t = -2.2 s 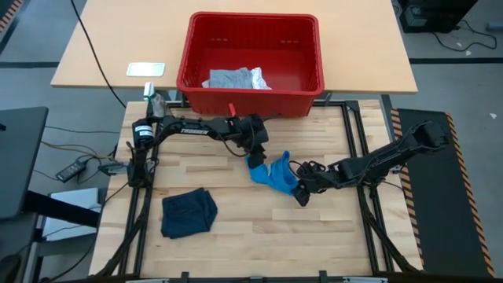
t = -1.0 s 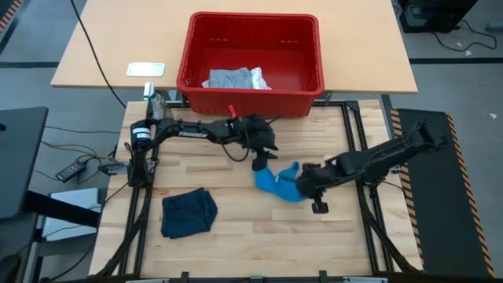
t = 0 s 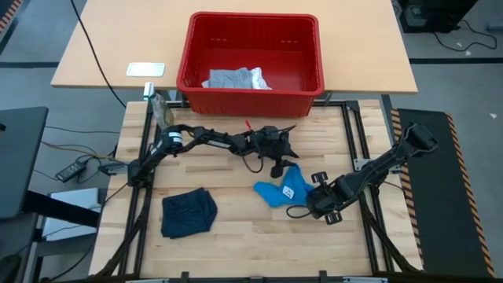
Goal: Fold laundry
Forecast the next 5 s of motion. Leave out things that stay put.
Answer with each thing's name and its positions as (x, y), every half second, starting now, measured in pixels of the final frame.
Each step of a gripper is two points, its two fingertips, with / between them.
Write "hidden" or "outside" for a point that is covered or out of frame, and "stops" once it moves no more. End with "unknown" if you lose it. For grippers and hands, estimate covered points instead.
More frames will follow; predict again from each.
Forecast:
bright blue garment: (288, 189) (286, 189) (286, 187) (284, 171) (282, 147) (275, 184) (274, 195) (276, 191) (278, 186) (279, 184) (280, 193)
robot's left gripper: (299, 158)/(298, 165) (293, 164)/(292, 171) (293, 169)/(292, 172) (285, 147)/(285, 147) (263, 127)/(263, 127) (250, 187)/(250, 188) (247, 200)/(248, 207) (254, 176)/(257, 183) (251, 196)/(255, 201) (255, 178)/(259, 184) (254, 180)/(257, 187)
robot's right gripper: (319, 201)/(318, 200) (316, 201)/(316, 200) (315, 201)/(315, 200) (316, 178)/(317, 177) (310, 153)/(310, 152) (299, 208)/(300, 207) (298, 218)/(300, 210) (294, 186)/(298, 180) (298, 167)/(303, 162) (294, 184)/(298, 178) (310, 231)/(308, 225)

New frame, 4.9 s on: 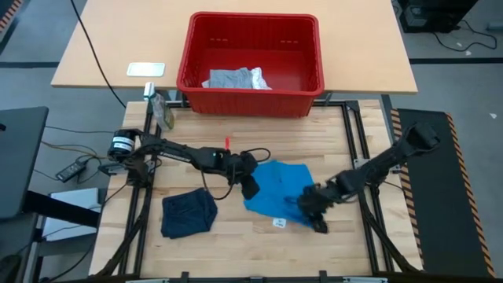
bright blue garment: (280, 193) (282, 195) (282, 196) (283, 197) (286, 196) (290, 194) (292, 193) (292, 193) (291, 195) (288, 209) (292, 203)
robot's left gripper: (253, 178)/(257, 185) (254, 184)/(257, 190) (269, 194)/(272, 200) (270, 220)/(271, 226) (254, 189)/(258, 194) (266, 209)/(268, 215) (253, 204)/(249, 213) (257, 202)/(253, 211) (252, 211)/(251, 213) (251, 232)/(251, 233) (272, 199)/(272, 199)
robot's right gripper: (304, 225)/(303, 219) (296, 205)/(297, 199) (295, 205)/(295, 199) (295, 210)/(295, 204) (309, 188)/(310, 183) (296, 202)/(297, 198) (300, 232)/(301, 228) (288, 243)/(290, 236) (293, 240)/(295, 235) (305, 253)/(305, 253) (318, 223)/(318, 223)

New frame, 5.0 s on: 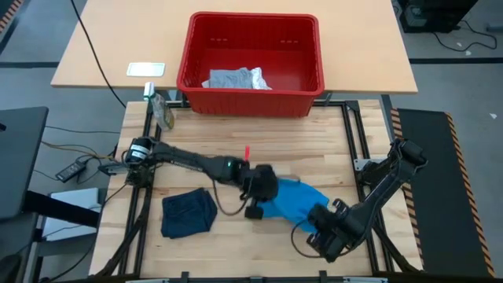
bright blue garment: (292, 203) (289, 190) (292, 187) (294, 190) (284, 200) (276, 194) (275, 195) (275, 196) (273, 196) (272, 195) (268, 194)
robot's left gripper: (272, 199)/(272, 199) (282, 167)/(282, 168) (279, 165)/(280, 170) (279, 194)/(279, 197) (259, 190)/(258, 191) (257, 175)/(257, 175) (251, 164)/(251, 170) (259, 192)/(256, 202) (273, 211)/(267, 222) (274, 218)/(265, 232) (275, 219)/(271, 228)
robot's right gripper: (318, 223)/(318, 223) (325, 199)/(325, 199) (330, 195)/(334, 192) (317, 200)/(322, 198) (294, 230)/(297, 229) (288, 219)/(289, 217) (288, 225)/(290, 215) (298, 228)/(296, 213) (298, 231)/(295, 217) stops

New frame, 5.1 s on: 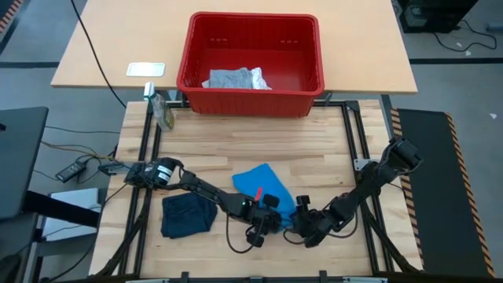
bright blue garment: (267, 194) (260, 193) (265, 188) (271, 183) (275, 179) (276, 180) (276, 183) (278, 198) (273, 194) (269, 199) (265, 205)
robot's left gripper: (274, 220)/(272, 227) (275, 221)/(275, 222) (280, 205)/(280, 206) (276, 189)/(276, 190) (276, 178)/(276, 179) (273, 178)/(273, 178) (271, 173)/(271, 174) (269, 185)/(269, 187) (266, 170)/(266, 171) (269, 180)/(268, 181) (263, 200)/(263, 201)
robot's right gripper: (293, 228)/(291, 216) (291, 217)/(291, 216) (294, 208)/(294, 203) (307, 197)/(308, 182) (296, 186)/(301, 169) (288, 187)/(289, 168) (287, 180)/(287, 178) (292, 186)/(292, 185) (288, 172)/(288, 171) (285, 184)/(285, 182) (284, 208)/(283, 205)

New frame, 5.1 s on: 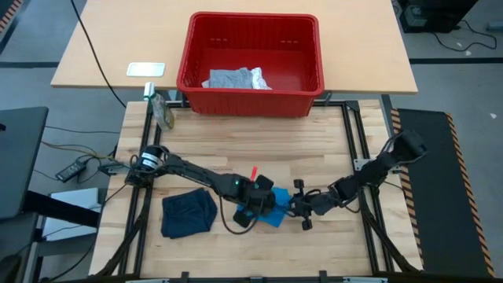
bright blue garment: (264, 206) (263, 205) (263, 205) (263, 205) (262, 206) (261, 211) (259, 208) (258, 208) (257, 210) (252, 213) (239, 208)
robot's left gripper: (262, 203)/(261, 204) (251, 198)/(248, 208) (256, 185)/(259, 197) (260, 183)/(264, 192) (260, 194)/(264, 202) (262, 199)/(264, 205) (259, 188)/(262, 194) (241, 186)/(250, 197) (245, 198)/(254, 206) (250, 206)/(251, 208) (241, 200)/(241, 200)
robot's right gripper: (283, 211)/(282, 207) (282, 221)/(280, 208) (283, 198)/(289, 194) (290, 203)/(297, 202) (283, 205)/(290, 204) (276, 207)/(283, 205) (283, 208)/(290, 205) (281, 204)/(290, 203) (270, 205)/(279, 203) (262, 216)/(264, 214) (251, 208)/(251, 208)

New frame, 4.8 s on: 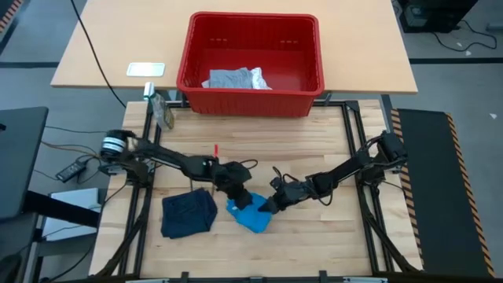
bright blue garment: (250, 211) (222, 204) (199, 211) (185, 214) stops
robot's left gripper: (251, 204)/(251, 204) (211, 203)/(211, 203) (181, 218)/(182, 218) (172, 206)/(175, 208) (172, 202)/(182, 211) (179, 198)/(189, 209) (195, 202)/(202, 213) (196, 202)/(202, 215) (199, 188)/(203, 205) (215, 136)/(220, 149) (219, 84)/(226, 93)
robot's right gripper: (259, 210)/(259, 209) (231, 200)/(231, 200) (202, 211)/(202, 210) (197, 206)/(199, 205) (198, 206)/(205, 201) (207, 203)/(214, 197) (210, 187)/(217, 181) (216, 170)/(224, 163) (220, 146)/(229, 137) (231, 112)/(240, 105) (260, 65)/(269, 61)

